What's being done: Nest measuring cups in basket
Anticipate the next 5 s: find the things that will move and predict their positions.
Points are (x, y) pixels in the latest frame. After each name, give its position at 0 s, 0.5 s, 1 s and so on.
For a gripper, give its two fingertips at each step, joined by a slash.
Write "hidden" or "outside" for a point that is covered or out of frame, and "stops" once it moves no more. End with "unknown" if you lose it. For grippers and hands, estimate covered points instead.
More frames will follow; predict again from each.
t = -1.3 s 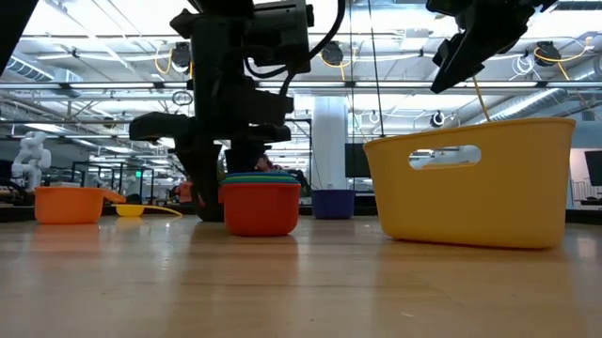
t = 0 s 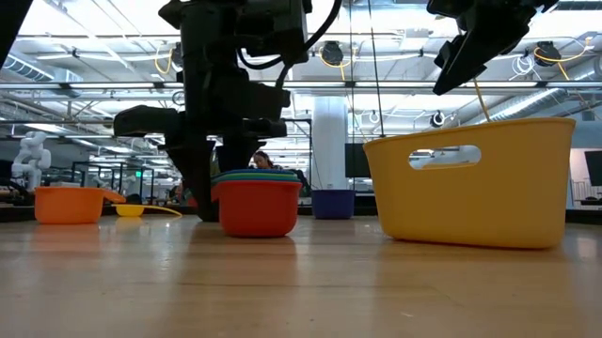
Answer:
red measuring cup with nested green and blue cups: (256, 203) (235, 175) (214, 147) (193, 119) (141, 142) (131, 138) (121, 137) (122, 139) (85, 157) (72, 163) (73, 176)
robot's left gripper: (231, 206)/(207, 210) (222, 196)/(199, 201) (196, 156)/(175, 159) (170, 125)/(153, 127) (113, 140)/(96, 144) (106, 133)/(87, 137) (92, 127)/(72, 131) (91, 128)/(75, 133) (29, 147)/(19, 153) (17, 148)/(9, 153) (13, 167)/(4, 172)
robot's right gripper: (448, 78)/(436, 91) (451, 82)/(439, 94) (460, 89)/(447, 100) (469, 96)/(457, 107) (472, 98)/(459, 108) (474, 99)/(461, 110) (427, 12)/(410, 33) (422, 31)/(404, 50) (438, 54)/(418, 69) (448, 65)/(427, 79) (456, 72)/(435, 86)

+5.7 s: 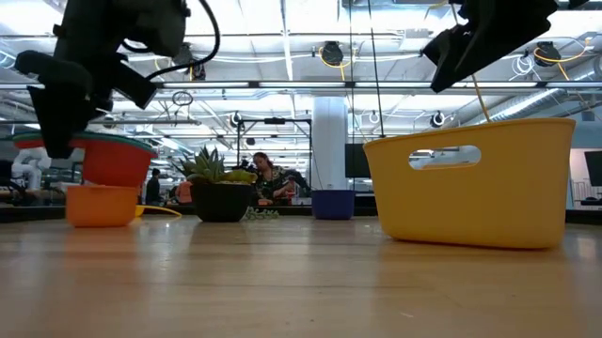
red measuring cup with nested green and blue cups: (110, 160) (120, 166) (147, 179) (201, 160) (227, 145) (239, 128) (248, 119) (264, 158) (274, 161) (278, 189) (279, 192)
orange measuring cup: (103, 206) (123, 207) (151, 207) (209, 175) (270, 196) (287, 208) (288, 209) (274, 201) (278, 209) stops
robot's left gripper: (59, 159)/(50, 159) (73, 166)/(60, 167) (104, 175)/(95, 175) (144, 185)/(135, 182) (183, 161)/(179, 156) (213, 152)/(201, 153) (243, 133)/(218, 144) (277, 151)/(252, 164) (290, 154)/(265, 168) (302, 147)/(253, 175) (299, 141)/(250, 173)
robot's right gripper: (453, 75)/(433, 88) (470, 89)/(450, 101) (478, 87)/(456, 101) (487, 73)/(464, 89) (485, 68)/(463, 85) (487, 70)/(464, 87) (485, 76)/(464, 91) (482, 73)/(463, 89) (497, 60)/(475, 81) (512, 52)/(487, 75) (500, 50)/(476, 71)

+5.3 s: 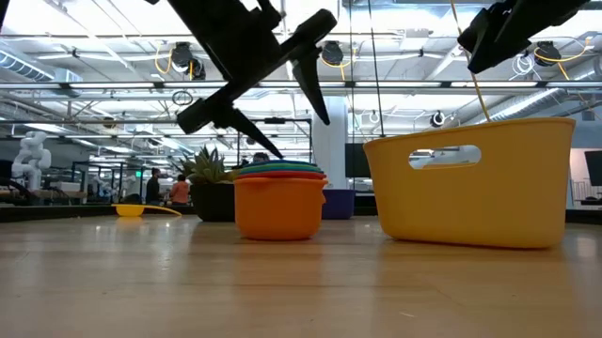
robot's left gripper: (328, 123)/(284, 157) (299, 139)/(262, 163) (260, 153)/(240, 166) (246, 139)/(244, 139) (247, 168)/(247, 168) (247, 171)/(247, 171) (243, 172)/(243, 171) (240, 182)/(240, 182) (248, 182)/(248, 182) (241, 192)/(241, 192) (260, 202)/(260, 202)
robot's right gripper: (496, 46)/(472, 68) (486, 43)/(463, 63) (387, 70)/(380, 79) (339, 125)/(337, 126) (334, 144)/(334, 144) (320, 170)/(320, 170) (334, 181)/(333, 181) (325, 186)/(325, 186) (319, 191)/(319, 191) (330, 197)/(330, 197) (309, 198)/(309, 198)

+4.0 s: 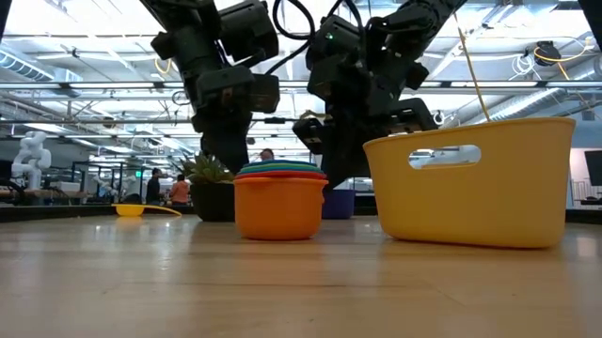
robot's left gripper: (248, 182)/(248, 182) (241, 192)/(241, 192) (260, 202)/(260, 202) (241, 199)/(241, 199) (251, 196)/(251, 196) (255, 194)/(255, 194) (251, 197)/(251, 196) (249, 145)/(249, 145) (257, 63)/(258, 62) (267, 71)/(268, 70) (223, 110)/(232, 106)
robot's right gripper: (319, 191)/(319, 191) (330, 197)/(330, 197) (309, 198)/(309, 198) (318, 176)/(318, 176) (315, 194)/(315, 194) (303, 198)/(303, 198) (310, 203)/(310, 203) (327, 161)/(327, 161) (329, 145)/(329, 145) (334, 140)/(334, 140) (329, 131)/(330, 131)

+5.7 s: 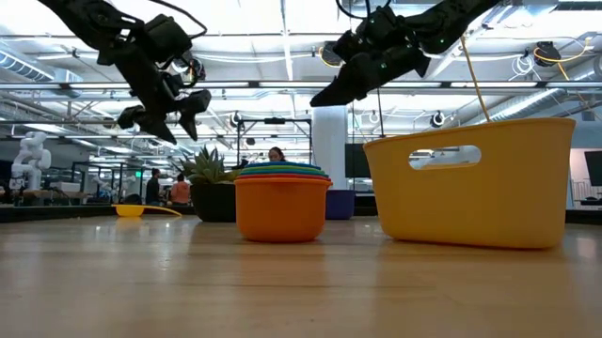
robot's left gripper: (178, 143)/(197, 139) (160, 155)/(180, 153) (134, 192)/(149, 193) (119, 197)/(136, 201) (122, 197)/(137, 207) (123, 210)/(133, 219) (122, 214)/(127, 219) (128, 215)/(128, 215) (136, 200)/(136, 200) (136, 177)/(138, 176) (122, 193)/(126, 196)
robot's right gripper: (310, 99)/(309, 102) (312, 99)/(313, 102) (314, 97)/(313, 101) (314, 94)/(312, 99) (312, 88)/(311, 93) (310, 83)/(309, 88) (305, 79)/(303, 84) (304, 81)/(300, 87) (303, 79)/(300, 87) (303, 78)/(299, 85) (304, 83)/(300, 90)

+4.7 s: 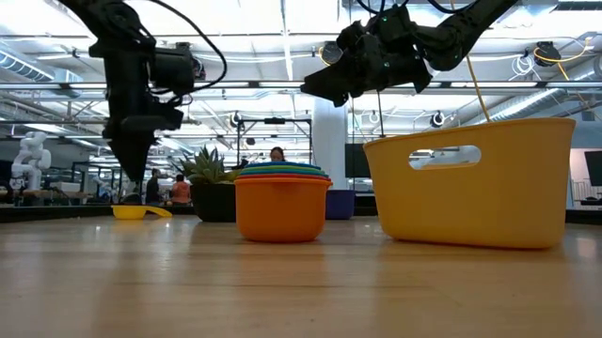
small yellow measuring cup: (134, 212) (128, 212) (121, 211) (123, 199) (164, 151) (222, 127) (264, 117) (273, 131) (272, 150) (269, 171) (269, 171)
robot's left gripper: (135, 181)/(139, 182) (125, 197)/(128, 202) (118, 213)/(120, 215) (120, 205)/(121, 206) (166, 138)/(167, 137) (232, 103)/(233, 102) (283, 114)/(284, 114) (293, 108)/(294, 108) (298, 139)/(304, 136) (291, 142)/(316, 130) (205, 117)/(227, 109)
robot's right gripper: (303, 79)/(299, 86) (304, 84)/(301, 91) (306, 88)/(302, 95) (309, 97)/(305, 103) (306, 93)/(304, 97) (308, 94)/(307, 99) (335, 85)/(333, 89) (346, 80)/(345, 83) (348, 88)/(348, 92) stops

